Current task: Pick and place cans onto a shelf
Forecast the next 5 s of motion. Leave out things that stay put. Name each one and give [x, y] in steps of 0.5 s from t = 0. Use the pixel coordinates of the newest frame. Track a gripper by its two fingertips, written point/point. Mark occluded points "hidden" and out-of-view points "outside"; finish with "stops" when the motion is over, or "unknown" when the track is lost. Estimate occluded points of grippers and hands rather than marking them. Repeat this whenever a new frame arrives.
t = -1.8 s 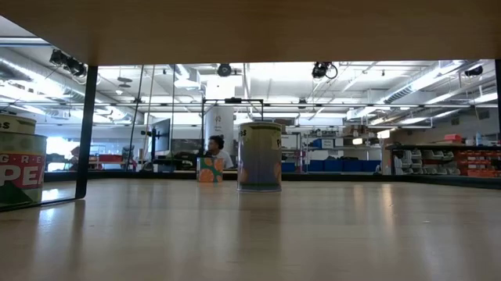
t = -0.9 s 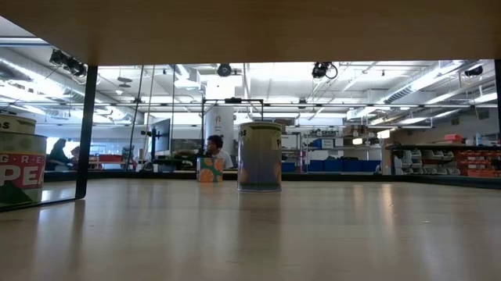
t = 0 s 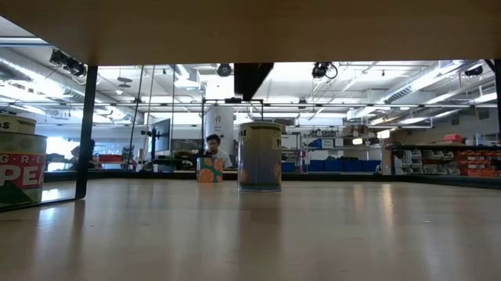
black robot gripper: [239, 94]/[247, 101] [254, 127]/[261, 127] [269, 151]/[268, 150] outside outside outside outside outside outside outside outside

